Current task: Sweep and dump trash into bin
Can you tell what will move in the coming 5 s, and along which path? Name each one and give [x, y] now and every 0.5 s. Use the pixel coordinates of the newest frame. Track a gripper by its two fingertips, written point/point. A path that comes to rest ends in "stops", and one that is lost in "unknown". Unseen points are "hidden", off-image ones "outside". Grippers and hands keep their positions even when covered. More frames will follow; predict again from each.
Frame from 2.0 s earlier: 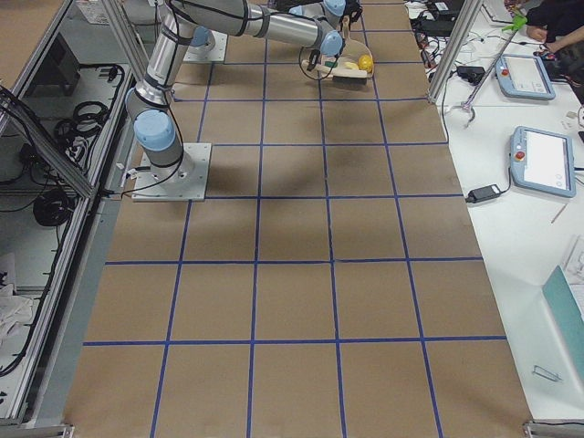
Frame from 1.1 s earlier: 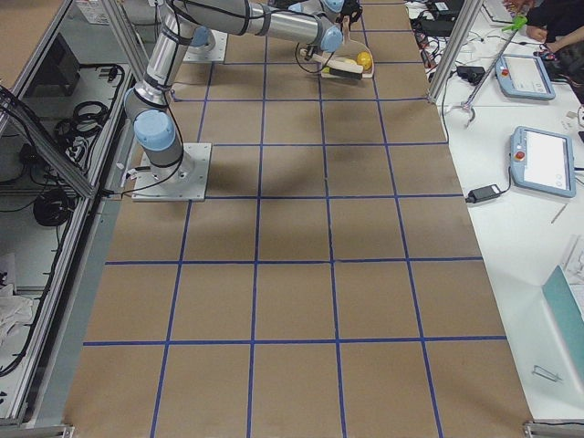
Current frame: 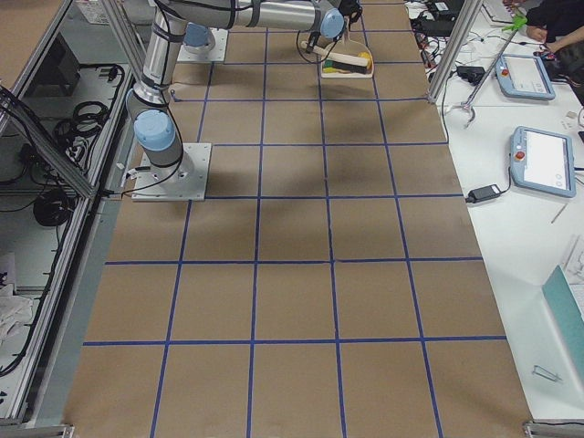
cream hand brush with black bristles: [342, 60] [358, 64] [373, 80] [386, 98] [392, 119] [398, 140] [395, 163] [386, 193] [378, 226] [369, 235] [364, 240]
robot's left gripper: [350, 30]/[343, 30] [349, 31]/[342, 31] [347, 28]/[340, 29] [347, 23]/[340, 23] [341, 2]/[334, 2] outside outside outside outside outside outside
robot's right gripper: [310, 48]/[308, 52] [321, 57]/[320, 61] [335, 72]/[334, 77] [346, 94]/[346, 100] [353, 115]/[352, 121] [354, 137]/[354, 143] [352, 155]/[352, 161] [340, 192]/[340, 200] [334, 224]/[334, 232] [329, 231]/[329, 239] [323, 235]/[323, 242]

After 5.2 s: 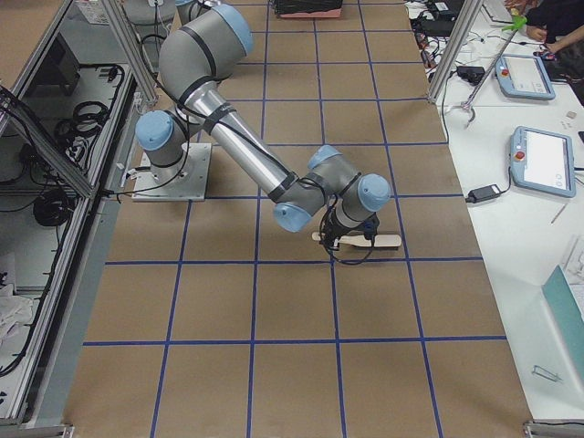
beige dustpan: hidden hidden hidden hidden hidden [346, 28] [348, 39] [350, 54] stops
robot's left gripper: outside outside outside outside outside outside [353, 20]/[347, 20] [354, 28]/[348, 28] stops
robot's right gripper: [322, 236]/[322, 243] [318, 239]/[318, 246] [314, 240]/[314, 248] [314, 240]/[314, 249] [315, 237]/[315, 252] [315, 234]/[314, 255] [321, 215]/[321, 242] [341, 169]/[342, 193] [347, 106]/[350, 125] [336, 67]/[340, 85] [330, 64]/[333, 83]

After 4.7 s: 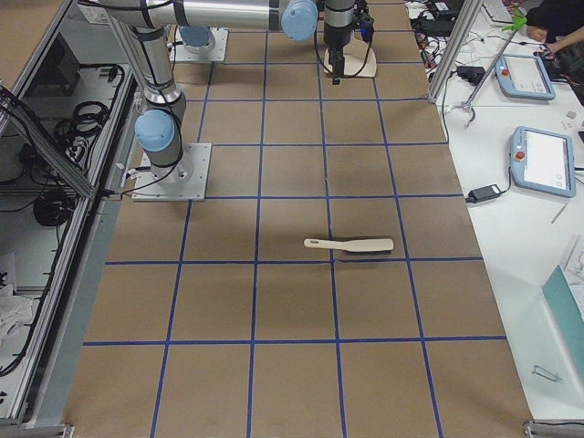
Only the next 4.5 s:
robot's left gripper: [354, 29]/[348, 29] [356, 29]/[346, 29] [358, 28]/[343, 26] [358, 26]/[343, 25] [356, 18]/[340, 17] outside outside outside outside outside

